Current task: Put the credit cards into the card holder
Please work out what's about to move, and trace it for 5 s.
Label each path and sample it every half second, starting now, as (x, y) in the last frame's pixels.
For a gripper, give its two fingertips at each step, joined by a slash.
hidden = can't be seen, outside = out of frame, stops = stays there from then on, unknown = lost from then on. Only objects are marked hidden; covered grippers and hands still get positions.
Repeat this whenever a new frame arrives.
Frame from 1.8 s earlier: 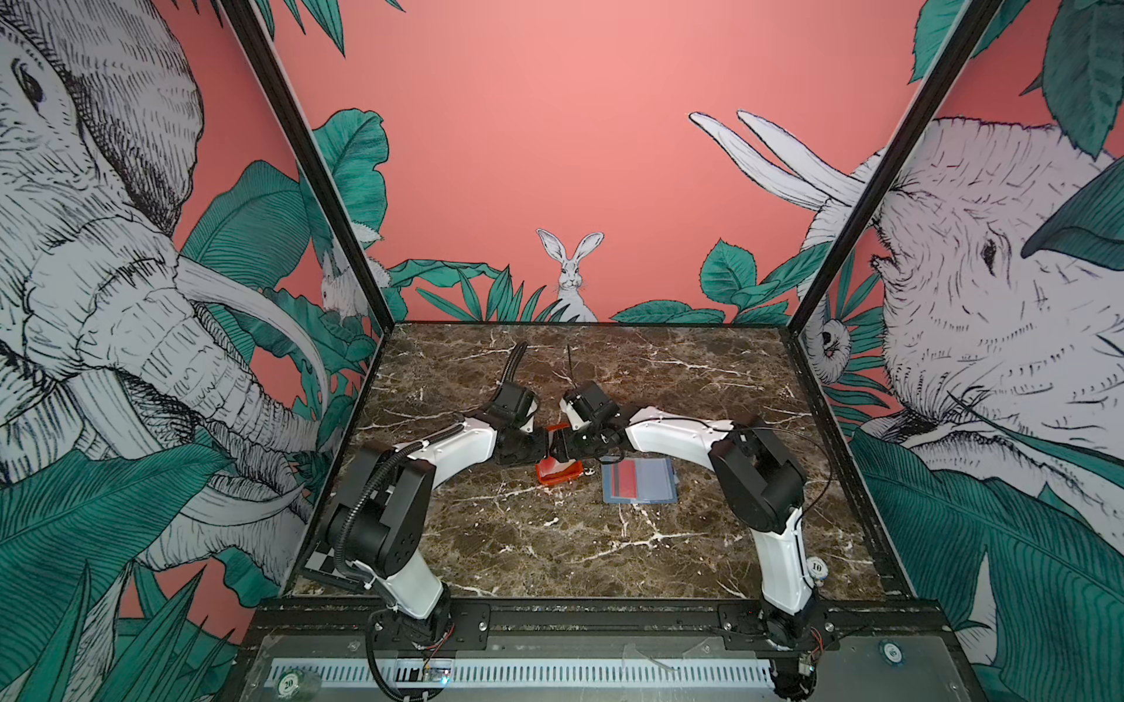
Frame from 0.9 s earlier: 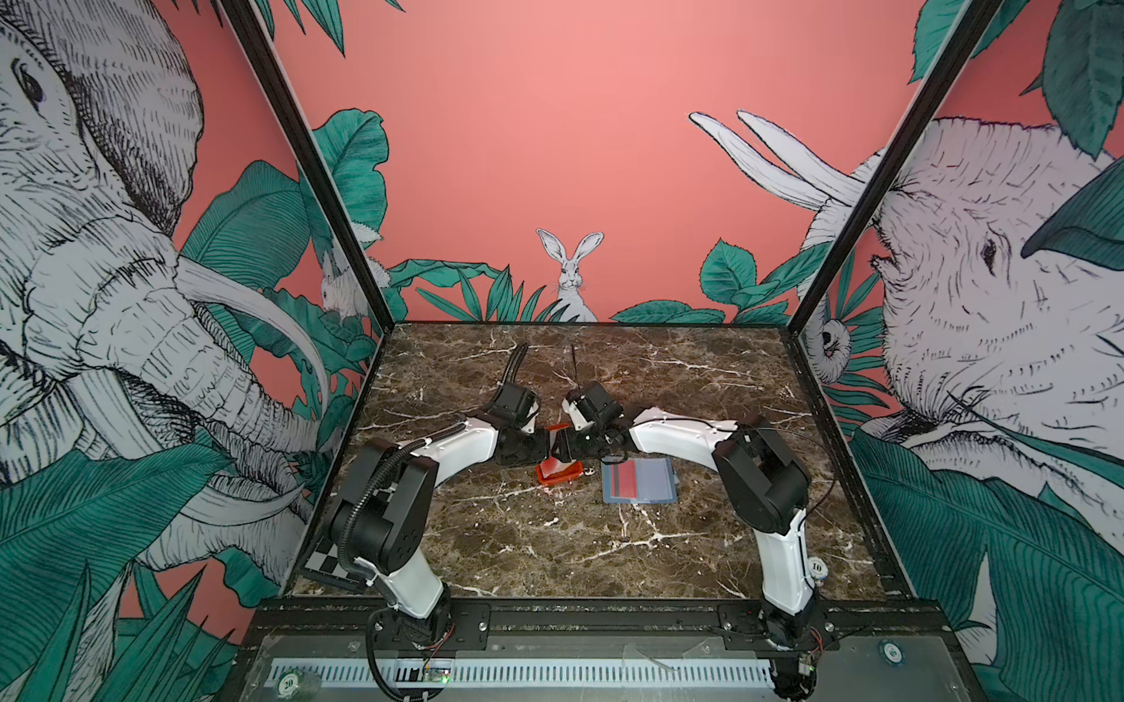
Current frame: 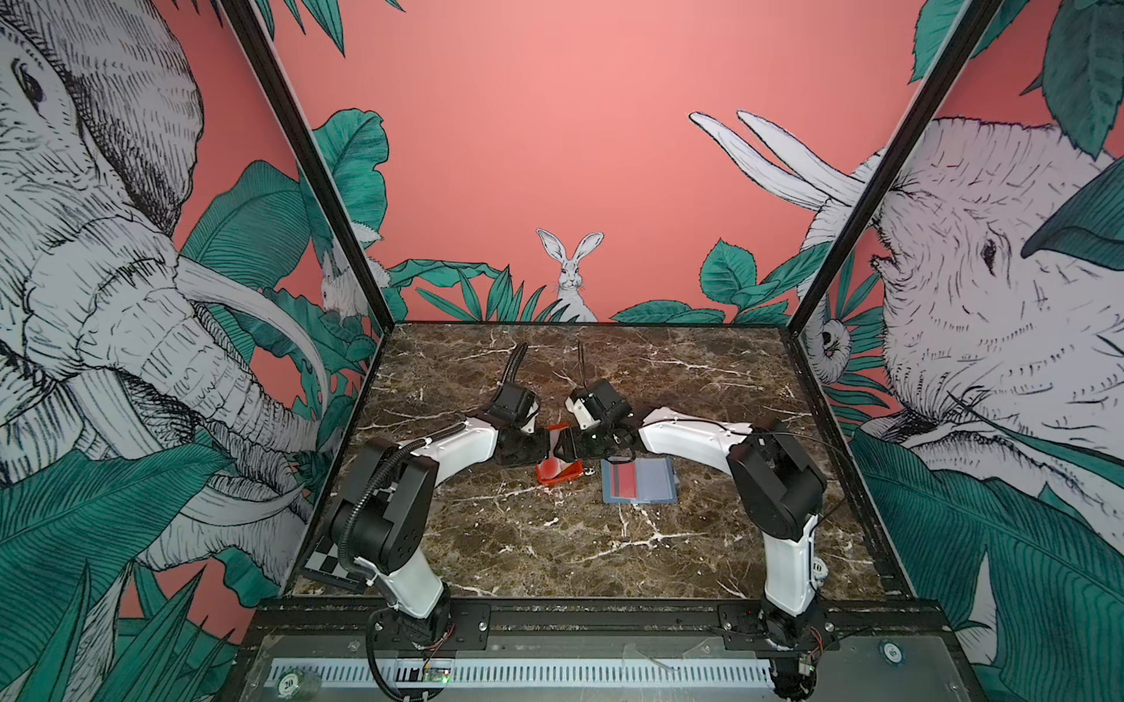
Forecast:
right gripper: (564, 460)/(555, 449) (559, 456)/(553, 444) (560, 451)/(554, 441) (564, 451)/(559, 442) (566, 457)/(560, 447) (570, 459)/(564, 449) (571, 458)/(566, 449) (574, 455)/(568, 448) (572, 458)/(567, 451) (576, 452)/(573, 446) (589, 438)/(589, 433)

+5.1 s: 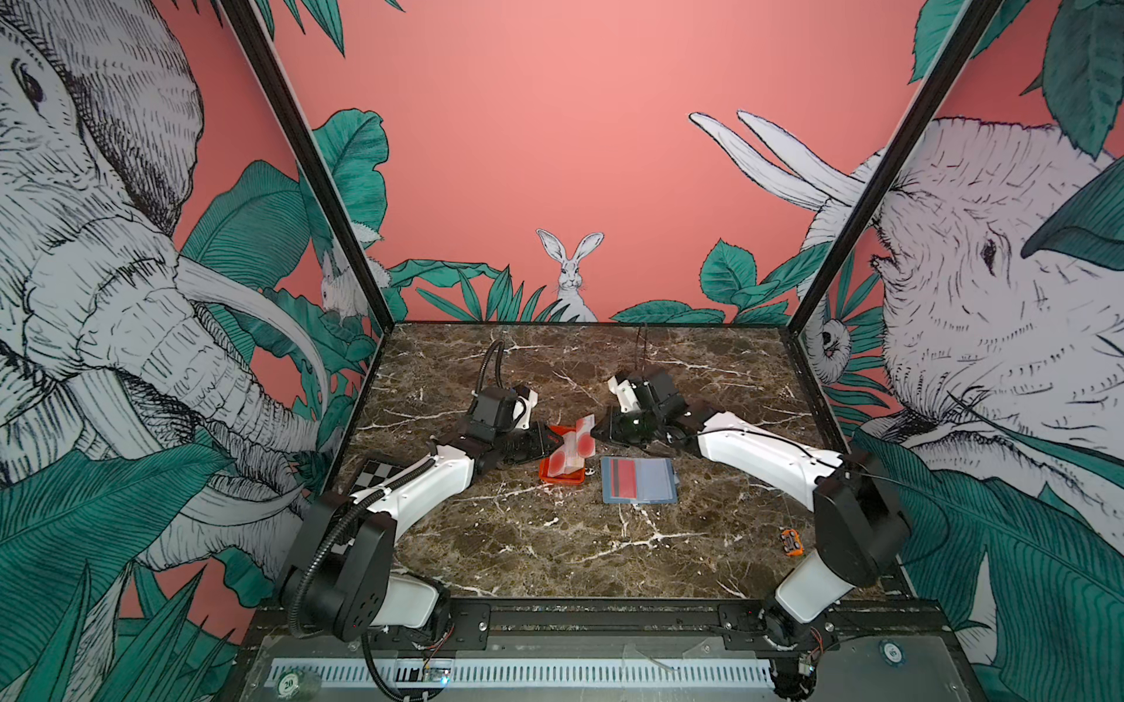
red and white credit card: (573, 446) (603, 437) (634, 428) (645, 421) (642, 426) (637, 432) (632, 439) (630, 449) (627, 458) (624, 466) (625, 472)
left gripper: (560, 448)/(559, 439) (587, 437)/(584, 427) (613, 426)/(610, 415) (623, 423)/(620, 412) (633, 424)/(632, 416) (631, 429)/(631, 424) (626, 437)/(626, 432) (625, 447)/(625, 442) (622, 455)/(622, 450) (619, 463)/(619, 458) (622, 469)/(622, 464)
right gripper: (592, 435)/(592, 430) (620, 431)/(620, 426) (647, 426)/(647, 421) (655, 421)/(655, 416) (652, 426)/(652, 421) (655, 436)/(655, 429) (659, 450)/(661, 439) (673, 488)/(673, 480) (676, 498)/(676, 491) stops

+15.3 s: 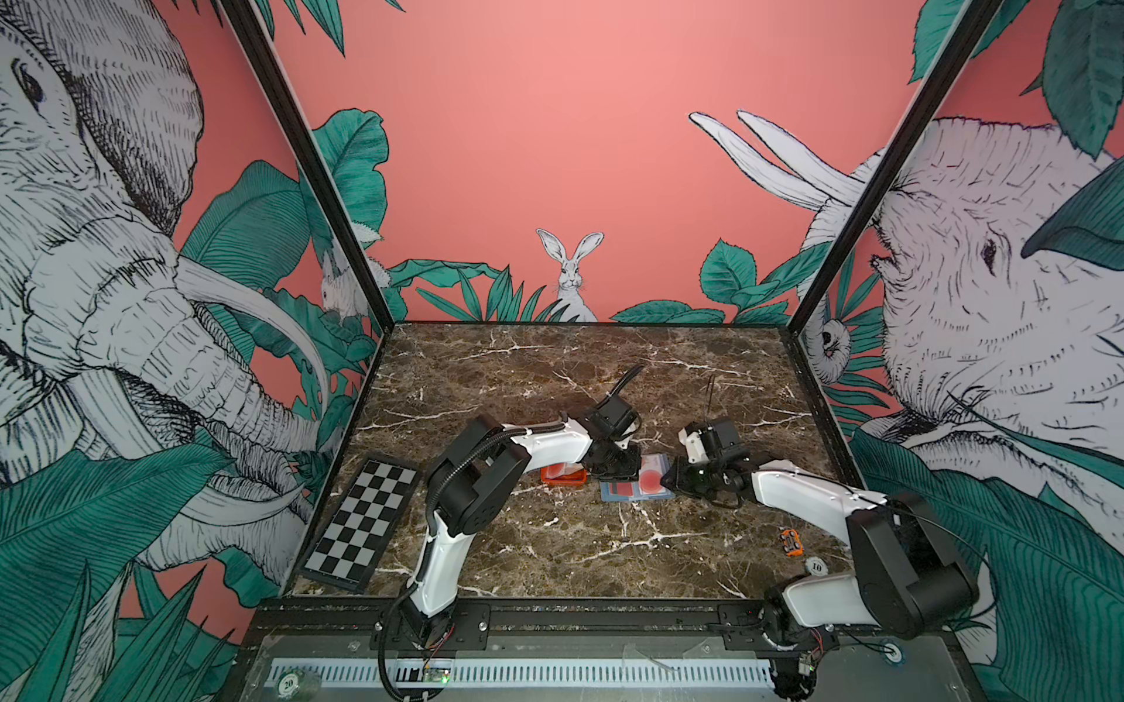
red and white credit card: (650, 476) (650, 476) (650, 476) (649, 475) (644, 474) (632, 475) (625, 476) stops
left gripper: (638, 481)/(638, 476) (638, 481)/(638, 476) (638, 481)/(638, 476) (638, 481)/(638, 476) (630, 476)/(630, 470) (610, 462)/(610, 455) (593, 451)/(593, 441) (585, 448)/(585, 437) (559, 446)/(559, 437) (553, 453)/(551, 442) (546, 456)/(544, 448)
right gripper: (662, 484)/(662, 479) (660, 483)/(660, 478) (659, 483)/(659, 477) (656, 482)/(656, 476) (648, 479)/(647, 474) (634, 476)/(632, 469) (621, 469)/(620, 462) (609, 460)/(608, 453) (578, 462)/(574, 451) (567, 453)/(562, 442) (567, 455)/(562, 444)

